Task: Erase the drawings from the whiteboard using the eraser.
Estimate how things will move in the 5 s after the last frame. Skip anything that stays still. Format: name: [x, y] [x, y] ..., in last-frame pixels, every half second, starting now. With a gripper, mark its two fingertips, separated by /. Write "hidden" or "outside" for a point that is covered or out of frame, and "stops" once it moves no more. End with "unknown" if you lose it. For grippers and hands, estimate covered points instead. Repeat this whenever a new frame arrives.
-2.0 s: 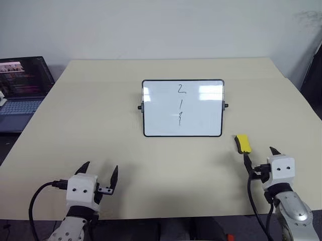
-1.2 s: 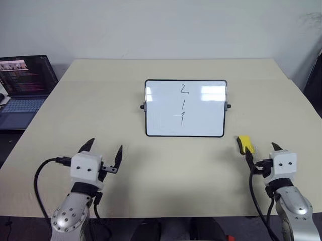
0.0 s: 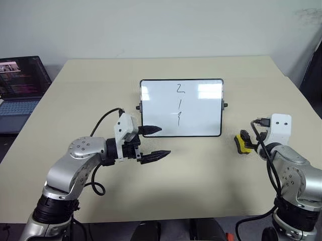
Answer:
yellow and black eraser: [243, 144] [243, 144] [243, 144] [243, 144] [243, 144] [245, 141] [242, 126] [223, 95] [195, 80] [184, 81] [184, 82]
left gripper: [162, 129]/[171, 151] [167, 136]/[174, 160] [165, 136]/[173, 160] [165, 135]/[172, 159] [165, 135]/[172, 159] [165, 134]/[172, 157] [161, 128]/[171, 150] [147, 112]/[163, 129] [145, 111]/[163, 125] [147, 110]/[165, 123] [149, 111]/[167, 124]
right gripper: [241, 131]/[263, 133] [235, 137]/[257, 138] [230, 138]/[253, 138] [230, 141]/[252, 140] [232, 140]/[251, 140] [238, 138]/[250, 137] [235, 124]/[247, 123] [216, 98]/[228, 93] [190, 85]/[201, 79] [179, 86]/[190, 80] [180, 87]/[190, 81]

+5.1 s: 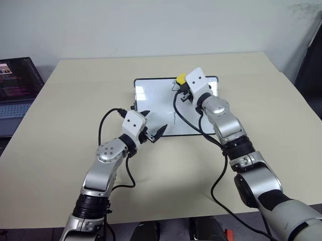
yellow and black eraser: [184, 82] [176, 90] [174, 91] [173, 86] [173, 85] [174, 86] [181, 83] [183, 82] [189, 79] [194, 76] [196, 87]
right gripper: [180, 87]/[190, 81] [172, 94]/[182, 87] [170, 95]/[180, 88] [170, 90]/[179, 83] [169, 90]/[179, 83] [170, 91]/[180, 84] [177, 88]/[187, 81] [179, 87]/[189, 80] [185, 84]/[195, 76] [190, 82]/[200, 74] [191, 90]/[202, 84]

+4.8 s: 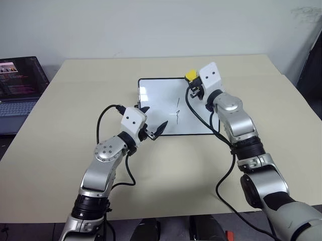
yellow and black eraser: [194, 78] [199, 99] [207, 109] [205, 106] [191, 96] [184, 87] [181, 93] [181, 96] [179, 102] [180, 103] [184, 97]
left gripper: [150, 107]/[168, 120] [145, 112]/[165, 127] [139, 115]/[160, 128] [140, 116]/[161, 129] [149, 121]/[167, 134] [152, 121]/[169, 135] [151, 118]/[168, 132] [150, 117]/[168, 131] [150, 116]/[168, 130] stops
right gripper: [190, 83]/[200, 76] [193, 101]/[205, 95] [200, 110]/[212, 105] [199, 108]/[211, 102] [187, 100]/[197, 93] [180, 92]/[190, 84] [177, 98]/[187, 90] [177, 101]/[187, 93] [176, 107]/[185, 99] [177, 108]/[186, 100] [180, 102]/[190, 94]

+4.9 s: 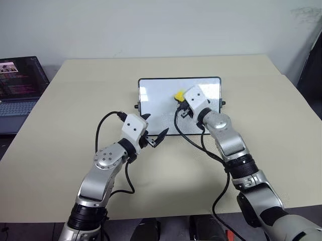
yellow and black eraser: [183, 98] [187, 91] [185, 98] [183, 104] [186, 96] [186, 96] [183, 104] [182, 106] [183, 101] [185, 99] [197, 100]
left gripper: [150, 114]/[169, 128] [152, 114]/[170, 128] [152, 114]/[170, 128] [151, 114]/[170, 128] [151, 113]/[170, 127] [152, 112]/[170, 126] [151, 112]/[170, 126] [151, 112]/[170, 126] [151, 113]/[170, 127] [151, 113]/[170, 127] [144, 115]/[164, 129]
right gripper: [180, 103]/[189, 95] [184, 96]/[193, 88] [182, 103]/[191, 95] [180, 109]/[189, 102] [182, 101]/[192, 94] [182, 101]/[192, 94] [180, 109]/[189, 102] [179, 111]/[188, 104] [180, 106]/[189, 99] [182, 104]/[191, 97] [191, 104]/[202, 98]

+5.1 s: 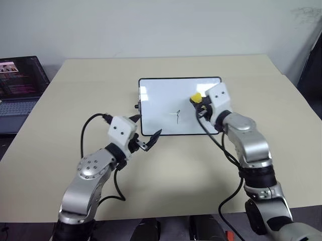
yellow and black eraser: [199, 100] [210, 117] [199, 110] [187, 96] [182, 101] [180, 115] [180, 125] [181, 123] [182, 122] [183, 120] [188, 114]
left gripper: [142, 115]/[162, 129] [140, 128]/[161, 139] [141, 129]/[161, 141] [146, 129]/[164, 141] [147, 127]/[165, 139] [146, 126]/[164, 138] [145, 124]/[164, 137] [146, 123]/[164, 135] [147, 123]/[165, 135] [147, 122]/[166, 135] [146, 117]/[165, 131]
right gripper: [194, 104]/[205, 98] [203, 119]/[215, 113] [194, 113]/[205, 107] [183, 101]/[193, 94] [179, 106]/[188, 98] [177, 119]/[186, 112] [176, 130]/[186, 123] [178, 128]/[187, 121] [178, 126]/[188, 119] [179, 125]/[189, 118] [184, 119]/[194, 112]

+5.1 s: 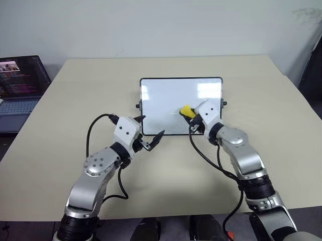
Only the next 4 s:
yellow and black eraser: [189, 113] [234, 121] [242, 140] [241, 142] [241, 144] [239, 147] [239, 148] stops
left gripper: [145, 116]/[165, 130] [164, 123]/[181, 142] [178, 142]/[187, 167] [178, 141]/[187, 167] [179, 141]/[188, 166] [179, 141]/[188, 166] [171, 139]/[182, 162] [150, 136]/[166, 152] [130, 133]/[151, 143]
right gripper: [185, 117]/[195, 110] [229, 125]/[241, 118] [235, 140]/[248, 138] [235, 141]/[247, 139] [234, 143]/[247, 141] [233, 145]/[246, 143] [235, 145]/[250, 143] [241, 143]/[262, 141] [248, 141]/[273, 139]

